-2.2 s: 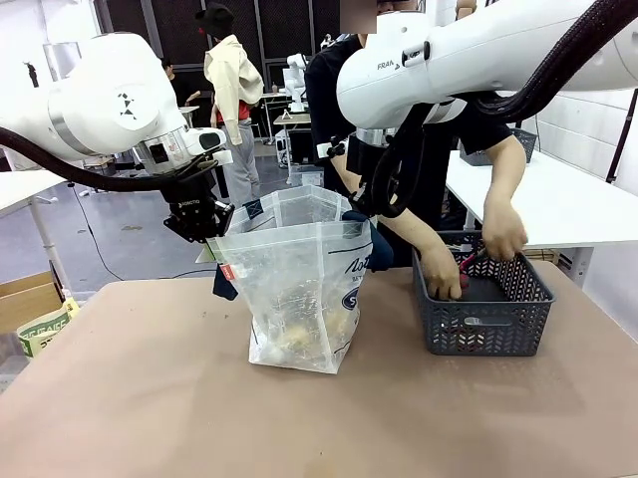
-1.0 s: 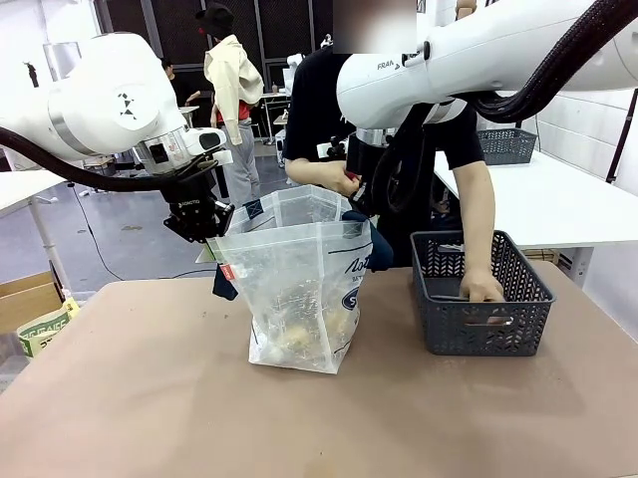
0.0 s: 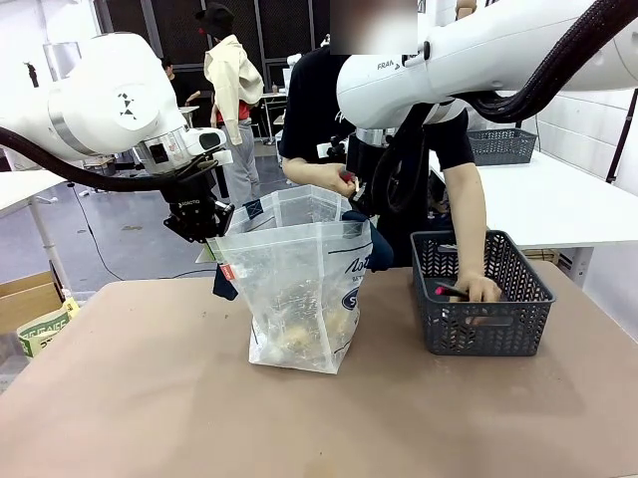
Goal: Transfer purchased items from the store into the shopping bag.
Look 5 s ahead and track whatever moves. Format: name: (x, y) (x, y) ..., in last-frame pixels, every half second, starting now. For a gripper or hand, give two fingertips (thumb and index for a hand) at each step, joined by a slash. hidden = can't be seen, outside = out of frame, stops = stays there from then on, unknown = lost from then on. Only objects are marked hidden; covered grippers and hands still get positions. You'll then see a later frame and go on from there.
red and gray hand tool: (346, 179) (320, 162) (281, 140) (266, 170) (272, 200) hidden hidden hidden hidden hidden hidden
black and pink marker: (458, 294) (445, 234) hidden (306, 189) (311, 207) hidden hidden hidden hidden hidden hidden
yellow tape roll: (465, 304) (455, 249) hidden (296, 162) (300, 245) (315, 354) stops
hand on the left: (356, 180)/(352, 192) (331, 167)/(333, 179) (292, 137)/(296, 157) (276, 164)/(271, 183) (286, 175)/(281, 196) (297, 158)/(297, 177) (309, 223)/(303, 237) (311, 230)/(305, 245) (312, 236)/(306, 251) (304, 238)/(298, 252) (308, 236)/(307, 251)
hand on the right: (460, 298)/(475, 321) (449, 241)/(456, 260) (350, 162)/(348, 180) (302, 168)/(311, 193) (317, 166)/(321, 193) (360, 145)/(352, 169) (425, 210)/(427, 222) (436, 229)/(442, 243) (445, 245)/(453, 259) (443, 235)/(450, 250) (449, 234)/(459, 248)

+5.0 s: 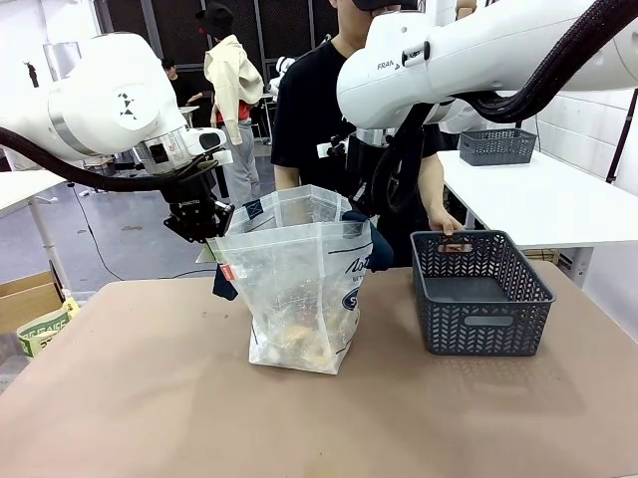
dark gray perforated basket: (480, 294) (459, 241) (504, 180) (533, 178) (557, 181) (568, 184) stops
yellow tape roll: (315, 354) (315, 354) (315, 354) (316, 353) (318, 352) (321, 351) (325, 345) (328, 337) stops
hand on the left: (308, 236)/(307, 251) (397, 212)/(394, 233) (446, 169)/(455, 198) (492, 173)/(504, 193) (530, 172)/(541, 193) (548, 175)/(557, 195) (546, 177)/(553, 193) (519, 195)/(520, 207) (467, 242)/(461, 258) (441, 263)/(433, 280) (440, 265)/(432, 282)
hand on the right: (449, 234)/(459, 248) (434, 193)/(441, 209) (445, 159)/(449, 168) (483, 152)/(480, 161) (504, 159)/(506, 167) (518, 164)/(520, 174) (506, 166)/(505, 177) (491, 162)/(483, 173) outside outside outside
robot's left gripper: (220, 258)/(219, 258) (223, 257)/(222, 257) (244, 242)/(243, 242) (259, 242)/(258, 242) (261, 241)/(260, 241) (274, 242)/(273, 242) (279, 241)/(278, 241) (286, 234)/(285, 234) (288, 232)/(287, 232) (288, 231)/(287, 231) (301, 222)/(285, 225)
robot's right gripper: (369, 233)/(368, 233) (367, 232)/(367, 232) (351, 226)/(351, 226) (340, 223)/(339, 223) (335, 221)/(334, 221) (322, 222)/(321, 222) (314, 219)/(314, 219) (301, 216)/(301, 216) stops

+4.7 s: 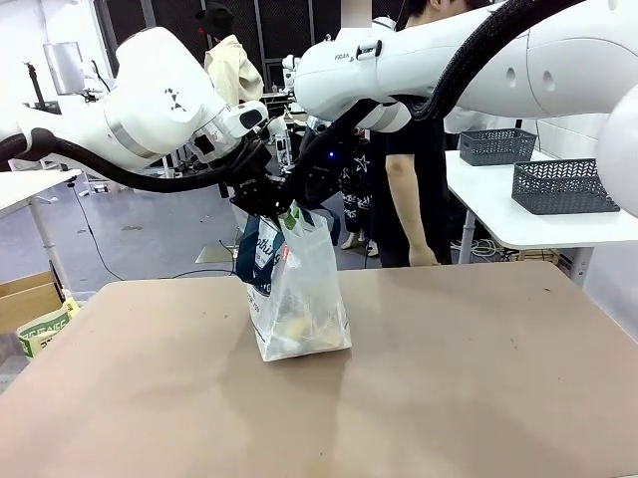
dark gray perforated basket: (497, 146) (497, 146) (497, 146) (498, 149) (507, 160) (531, 165) stops
robot's left gripper: (293, 228)/(286, 229) (306, 219)/(283, 225) (310, 211)/(278, 221) (318, 215)/(284, 226) (328, 214)/(293, 228) (326, 227)/(291, 237) (319, 232)/(301, 238) (303, 239)/(302, 239) stops
robot's right gripper: (297, 217)/(297, 217) (298, 217)/(297, 217) (298, 218)/(298, 218) (298, 220)/(297, 220) (297, 221)/(297, 221) (297, 221)/(297, 221) (297, 221)/(297, 221) (296, 222)/(295, 222) (294, 222)/(294, 222) (317, 209)/(302, 207) (360, 191)/(330, 188)

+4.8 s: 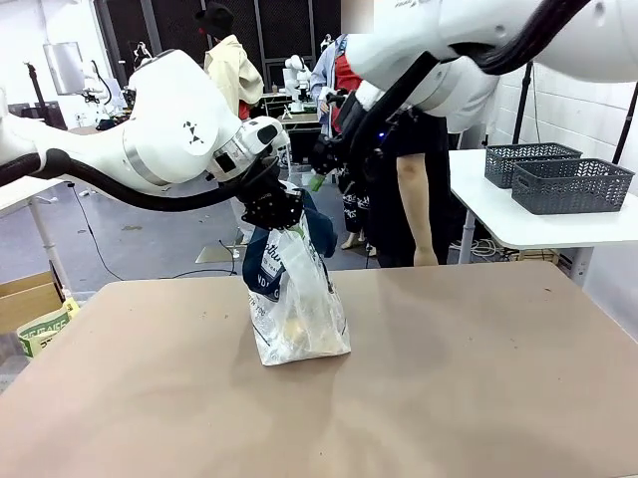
translucent shopping bag with navy handles: (296, 280) (296, 280) (296, 280) (282, 279) (265, 278) (230, 277) (170, 275) (111, 273) (81, 302) stops
yellow tape roll: (327, 339) (327, 339) (327, 339) (307, 342) (281, 345) (243, 345) (183, 343) (124, 345) (88, 376) (92, 381) (92, 381)
hand on the left: (439, 268)/(432, 285) (439, 268)/(432, 285) (447, 271)/(440, 287) (451, 273)/(444, 289) (453, 275)/(447, 291) (456, 276)/(450, 292) (457, 276)/(451, 292) (458, 276)/(453, 292) (459, 276)/(453, 292) (459, 276)/(453, 292) (451, 276)/(444, 292)
robot's left gripper: (301, 239)/(300, 239) (301, 239)/(300, 239) (301, 239)/(300, 239) (301, 239)/(300, 239) (286, 240)/(285, 240) (217, 224)/(215, 224) (166, 213)/(165, 213) (98, 221)/(96, 221) (59, 255)/(57, 255) (64, 266)/(63, 265) (69, 265)/(64, 264)
robot's right gripper: (337, 193)/(312, 190) (389, 195)/(366, 200) (418, 178)/(408, 197) (419, 168)/(407, 188) stops

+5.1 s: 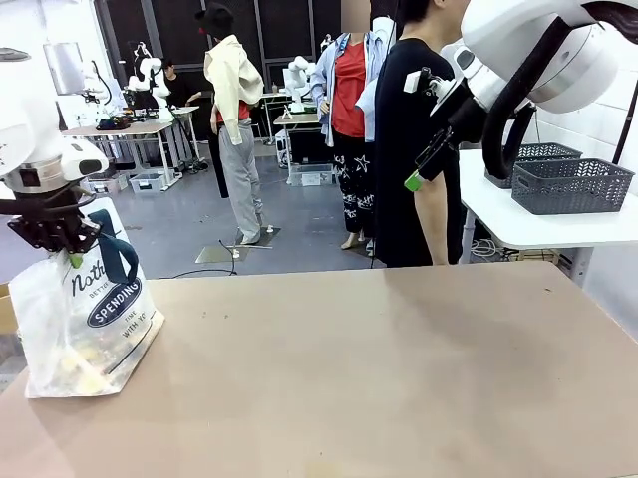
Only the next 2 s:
robot's left gripper: (76, 265)/(65, 264) (94, 257)/(58, 252) (102, 226)/(47, 216) (137, 213)/(94, 199) (178, 209)/(152, 194)

